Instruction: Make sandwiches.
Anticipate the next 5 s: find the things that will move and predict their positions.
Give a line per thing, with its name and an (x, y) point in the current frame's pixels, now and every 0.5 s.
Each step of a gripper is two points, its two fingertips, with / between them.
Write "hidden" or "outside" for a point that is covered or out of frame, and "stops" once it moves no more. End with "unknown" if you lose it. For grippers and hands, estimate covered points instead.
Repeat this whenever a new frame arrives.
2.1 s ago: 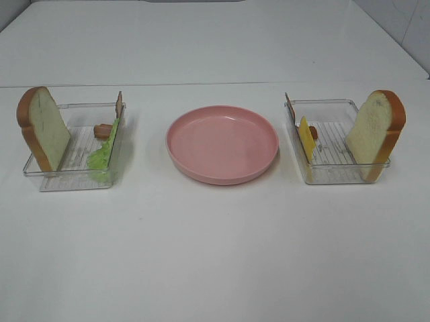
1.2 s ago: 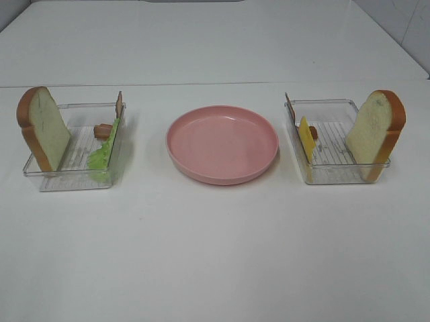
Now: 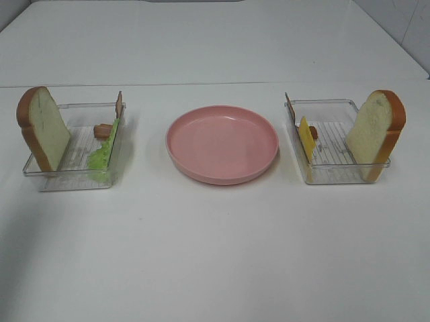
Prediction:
slice of white bread: (43, 129) (43, 129) (43, 129) (43, 129) (39, 105) (34, 65) (100, 29) (194, 36) (232, 95) (236, 125) (234, 131)
left gripper: outside (0, 84)/(9, 74) (0, 106)/(58, 96) (17, 116)/(52, 109) (23, 89)/(39, 86) (15, 47)/(30, 43) outside outside (212, 81)/(227, 75) (216, 111)/(230, 106) (211, 119)/(234, 108)

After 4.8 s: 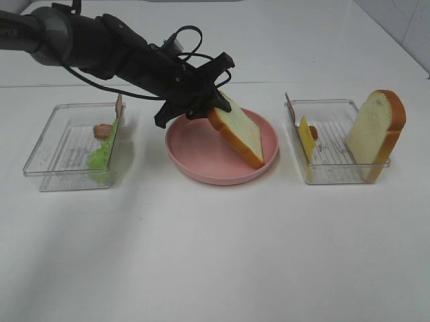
slice of white bread: (236, 130) (230, 133) (222, 139) (217, 144) stops
green lettuce leaf: (103, 154) (103, 154) (103, 154) (103, 154) (103, 154) (103, 154) (103, 154) (103, 154) (103, 154) (104, 150) (106, 142)
left gripper: (216, 117)/(230, 111) (203, 123)/(242, 103) (189, 117)/(241, 91) (154, 87)/(211, 76) (127, 34)/(189, 31) (77, 54)/(142, 54) (71, 99)/(135, 100) (76, 125)/(137, 127) (82, 143)/(138, 145) (92, 140)/(128, 141) (99, 133)/(117, 134)

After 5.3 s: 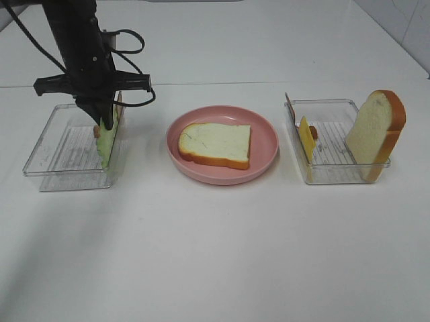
green lettuce leaf: (107, 137) (163, 98) (218, 59) (251, 97) (245, 131) (236, 134) (228, 138) stops
left gripper: (103, 128)/(110, 129) (157, 88)/(164, 88) (211, 47)/(219, 46) (243, 86)/(251, 84) (238, 122)/(245, 121) (217, 129)/(243, 121) (196, 137)/(240, 121) (169, 99)/(222, 86) (140, 50)/(199, 41) (98, 47)/(159, 42) (76, 80)/(136, 76)

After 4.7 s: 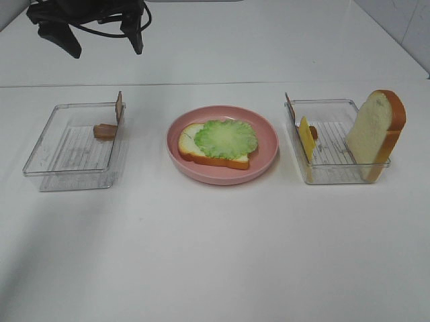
bacon strip: (112, 121) (112, 121) (112, 121) (112, 121) (112, 121) (112, 121) (112, 116) (133, 108) (187, 102) (241, 96) (242, 114)
left gripper: (77, 58)/(139, 54) (75, 95)/(134, 91) (82, 103)/(139, 98) (92, 107)/(137, 102) (108, 103)/(128, 100) (120, 101)/(125, 101) (119, 96)/(125, 97) (137, 86)/(142, 87) (189, 80)/(195, 79) (240, 73)/(247, 71) (231, 97)/(237, 96)

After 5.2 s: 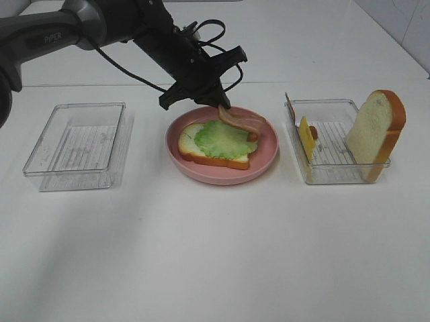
bacon strip: (239, 122) (223, 134) (220, 138) stops
left gripper: (223, 108)/(229, 108) (199, 119)/(204, 120) (180, 124)/(224, 113) (154, 84)/(212, 81) (113, 40)/(179, 47) (39, 72)/(102, 77) outside outside outside outside outside

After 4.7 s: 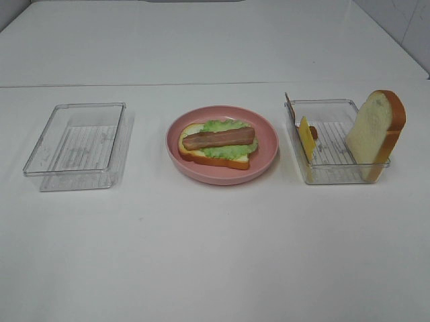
right gripper: outside outside outside outside outside outside outside outside outside (330, 53)/(388, 47) (300, 77)/(352, 69)

